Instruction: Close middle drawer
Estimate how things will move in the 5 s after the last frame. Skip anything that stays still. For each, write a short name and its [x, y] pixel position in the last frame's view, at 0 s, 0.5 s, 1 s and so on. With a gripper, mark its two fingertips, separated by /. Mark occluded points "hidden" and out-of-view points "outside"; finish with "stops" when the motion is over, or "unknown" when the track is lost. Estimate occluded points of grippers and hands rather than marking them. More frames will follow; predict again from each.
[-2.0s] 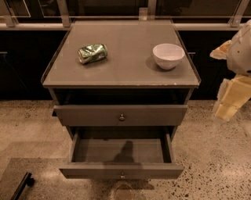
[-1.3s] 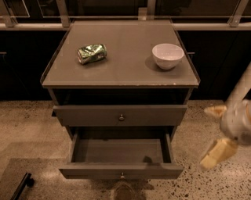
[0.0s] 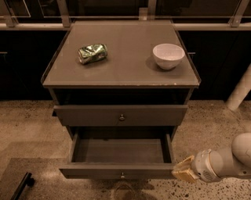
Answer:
gray drawer with metal knob: [122, 155] [122, 155] [122, 155] [122, 155] [122, 155] [122, 155] [122, 154] [122, 153] [122, 152] [122, 150] [122, 146]
robot gripper: [173, 168]/[172, 173] [169, 167]/[169, 171] [166, 165]/[166, 169] [164, 166]/[164, 169] [164, 172]/[164, 175] [164, 176]/[164, 179] [162, 175]/[163, 179] [160, 175]/[160, 178] [158, 175]/[158, 178] [156, 170]/[156, 173] [155, 164]/[155, 167]

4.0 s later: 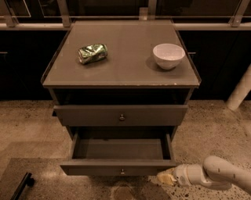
gray drawer with metal knob: [122, 152] [122, 150] [122, 146] [122, 144] [122, 144] [122, 143] [122, 141] [122, 139] [122, 137] stops
robot gripper: [158, 175]/[158, 178] [156, 170]/[156, 173] [155, 164]/[155, 167] [153, 159]/[154, 162] [151, 158]/[151, 161] [148, 154]/[148, 158] [145, 150]/[145, 153] [143, 147]/[143, 149] [143, 143]/[143, 145] [144, 140]/[144, 142] [146, 140]/[146, 143]

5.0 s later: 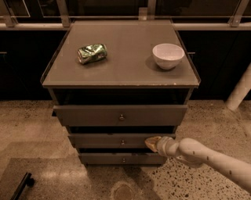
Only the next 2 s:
robot gripper: [146, 140]/[146, 143] [151, 142]/[151, 145] [156, 144]/[156, 147] [159, 142]/[154, 150] [170, 136]/[149, 158]

